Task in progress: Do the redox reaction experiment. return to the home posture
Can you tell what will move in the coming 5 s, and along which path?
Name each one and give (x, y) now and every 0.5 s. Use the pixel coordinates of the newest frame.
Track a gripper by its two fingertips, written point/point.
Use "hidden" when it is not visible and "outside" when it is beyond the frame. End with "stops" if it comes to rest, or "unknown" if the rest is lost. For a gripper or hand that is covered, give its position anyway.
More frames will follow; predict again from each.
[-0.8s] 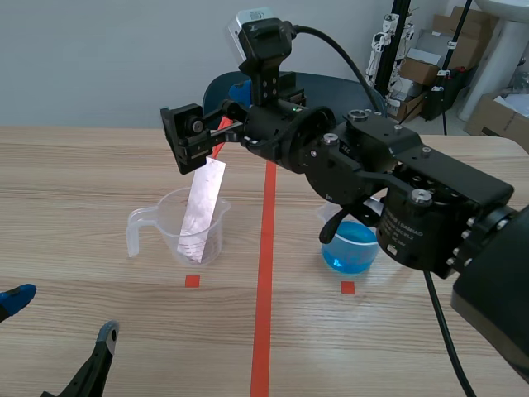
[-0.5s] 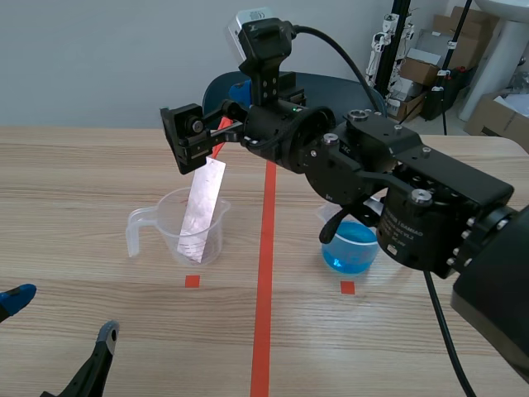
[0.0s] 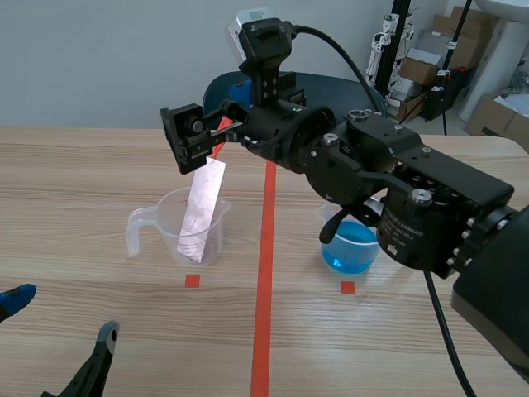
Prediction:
robot's left gripper: (31, 296)/(105, 325) (36, 298)/(109, 330) (40, 254)/(117, 301) (63, 191)/(144, 255) (72, 198)/(147, 272) (66, 181)/(140, 258) (62, 167)/(139, 248) (58, 170)/(130, 253) (51, 162)/(124, 245) stops
robot's right gripper: (171, 112)/(237, 94) (205, 90)/(270, 72) (276, 75)/(348, 44) (384, 141)/(459, 101) (448, 138)/outside (471, 160)/outside (440, 152)/outside (461, 198)/outside (418, 223)/(513, 139) (414, 222)/(508, 138) (415, 221)/(509, 137)

